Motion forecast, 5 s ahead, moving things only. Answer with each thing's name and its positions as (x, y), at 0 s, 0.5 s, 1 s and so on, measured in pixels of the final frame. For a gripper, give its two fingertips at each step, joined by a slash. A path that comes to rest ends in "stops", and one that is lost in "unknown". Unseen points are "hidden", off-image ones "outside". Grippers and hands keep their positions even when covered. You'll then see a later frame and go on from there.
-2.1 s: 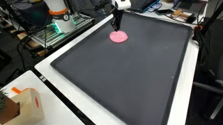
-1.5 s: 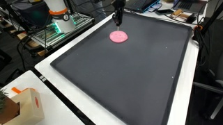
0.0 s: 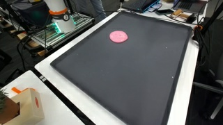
thin wooden stick: (121, 6) (121, 6) (121, 6) (121, 10) (119, 17) (117, 25) (114, 31) hidden hidden hidden hidden
gripper: (122, 2)/(122, 2) (122, 2)/(122, 1) (122, 2)/(122, 1) (121, 5)/(122, 4) (118, 14)/(119, 13) (117, 23)/(117, 21) (112, 30)/(113, 28) (110, 33)/(110, 31) (110, 36)/(110, 34) stops

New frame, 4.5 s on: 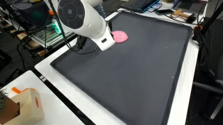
thin wooden stick: hidden hidden hidden hidden hidden (120, 22) (120, 20) (119, 19) (119, 19) (120, 17) (122, 12)
gripper: (110, 38)/(110, 36) (111, 37)/(111, 35) (113, 35)/(114, 33) (117, 29)/(117, 27) (119, 25)/(119, 23) (121, 20)/(121, 18) (120, 17)/(121, 16) (120, 16)/(120, 15) (120, 16)/(120, 15) (121, 12)/(121, 11) (125, 8)/(125, 8)

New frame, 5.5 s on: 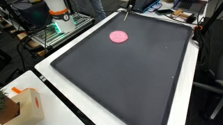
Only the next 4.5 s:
thin wooden stick: (126, 16) (127, 19) (127, 20) (127, 22) (127, 23) (128, 23) (129, 23) (130, 22) (129, 19) (128, 17)
gripper: (129, 12)/(129, 12) (130, 15)/(130, 15) (130, 17)/(129, 17) (130, 19)/(130, 19) (130, 20)/(130, 20) (131, 20)/(130, 20) (132, 19)/(132, 20) (133, 18)/(133, 18) (132, 16)/(132, 15) (131, 13)/(131, 12)

